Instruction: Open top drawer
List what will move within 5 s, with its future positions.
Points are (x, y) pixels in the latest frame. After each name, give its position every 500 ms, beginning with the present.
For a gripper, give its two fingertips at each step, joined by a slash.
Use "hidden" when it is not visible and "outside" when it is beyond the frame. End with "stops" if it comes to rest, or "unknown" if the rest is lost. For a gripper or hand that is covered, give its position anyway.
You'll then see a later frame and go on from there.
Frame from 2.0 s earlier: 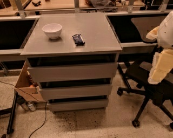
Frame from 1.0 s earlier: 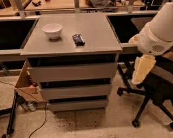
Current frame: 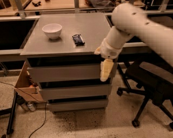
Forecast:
robot gripper with yellow fingers: (103, 80)/(95, 53) (95, 82)/(87, 58) (89, 83)/(81, 60) (84, 82)/(77, 61) (81, 81)/(74, 61) (78, 82)/(74, 62) (74, 83)/(74, 61) (70, 83)/(75, 62) (68, 83)/(76, 62) (68, 85)/(75, 63) (67, 88)/(75, 66)

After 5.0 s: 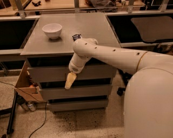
grey top drawer: (73, 61) (73, 62) (73, 63) (73, 63) (73, 64) (73, 66) (73, 67) (73, 68) (73, 69) stops
robot gripper with yellow fingers: (67, 88)/(75, 66) (66, 89)/(75, 67) (65, 90)/(74, 68) (65, 91)/(74, 69) (65, 92)/(74, 70) (66, 93)/(74, 70) (66, 96)/(74, 73) (66, 96)/(74, 73) (66, 97)/(74, 74) (67, 98)/(74, 74) (67, 99)/(73, 75)

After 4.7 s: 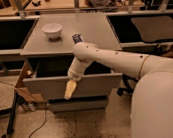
grey top drawer: (73, 70) (73, 70) (73, 71) (73, 72) (73, 75) (73, 77) (73, 80) (73, 83) (73, 86) (74, 89) (73, 90)
robot gripper with yellow fingers: (67, 98)/(74, 74) (67, 99)/(73, 75) (66, 100)/(72, 76) (65, 103)/(71, 77) (63, 108)/(69, 81) (63, 110)/(70, 83) (64, 112)/(70, 85) (64, 117)/(71, 88) (65, 122)/(72, 93) (64, 126)/(73, 96) (62, 130)/(74, 98)

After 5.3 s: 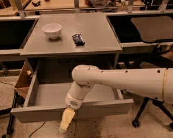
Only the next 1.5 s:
grey top drawer: (73, 91) (74, 92) (73, 94) (73, 95)
robot gripper with yellow fingers: (62, 131)/(74, 99) (63, 132)/(75, 101) (64, 135)/(78, 104) (66, 137)/(79, 106)

